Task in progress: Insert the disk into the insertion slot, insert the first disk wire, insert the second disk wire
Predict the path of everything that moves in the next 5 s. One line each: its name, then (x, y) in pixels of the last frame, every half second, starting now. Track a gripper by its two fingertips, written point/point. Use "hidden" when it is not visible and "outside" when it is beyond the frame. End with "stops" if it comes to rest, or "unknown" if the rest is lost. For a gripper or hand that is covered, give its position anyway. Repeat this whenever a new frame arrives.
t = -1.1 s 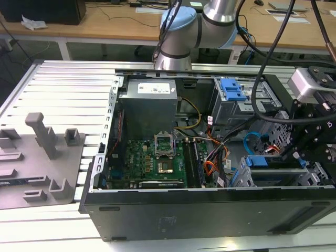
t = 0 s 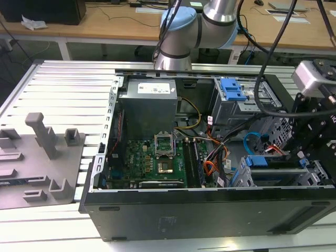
gripper: (287, 149)/(291, 159) (296, 138)/(301, 148) (296, 138)/(301, 148) (297, 141)/(299, 146) (298, 143)/(298, 143) (298, 143)/(298, 143) (296, 143)/(297, 144) (289, 145)/(289, 145) (285, 146)/(285, 146) (281, 146)/(282, 147) (277, 147)/(277, 147)

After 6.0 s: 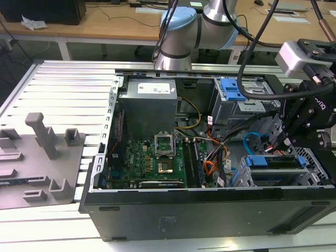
gripper: (277, 147)/(277, 147) (277, 147)/(277, 147) (275, 144)/(278, 151) (277, 140)/(281, 150) (272, 132)/(276, 141) (266, 131)/(270, 140) (260, 134)/(264, 142) (261, 136)/(264, 141) (262, 137)/(263, 140) (264, 137)/(265, 140) (267, 138)/(268, 140)

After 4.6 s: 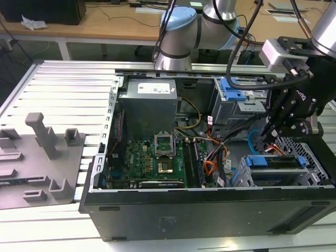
blue SATA data cable: (255, 140) (256, 140) (257, 142) (258, 144) (259, 144) (259, 144) (260, 144) (262, 145) stops
gripper: (265, 137)/(266, 140) (267, 139)/(268, 141) (269, 143)/(270, 145) (270, 147)/(272, 150) (270, 147)/(271, 150) (270, 147)/(271, 150) (273, 149)/(274, 152) (275, 151)/(276, 154) (276, 152)/(277, 155) (277, 154)/(278, 156) (277, 155)/(278, 158)

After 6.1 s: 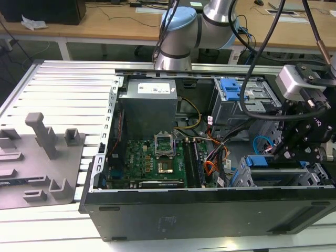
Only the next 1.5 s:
gripper: (277, 156)/(278, 159) (276, 154)/(279, 161) (279, 150)/(282, 157) (284, 149)/(284, 149)

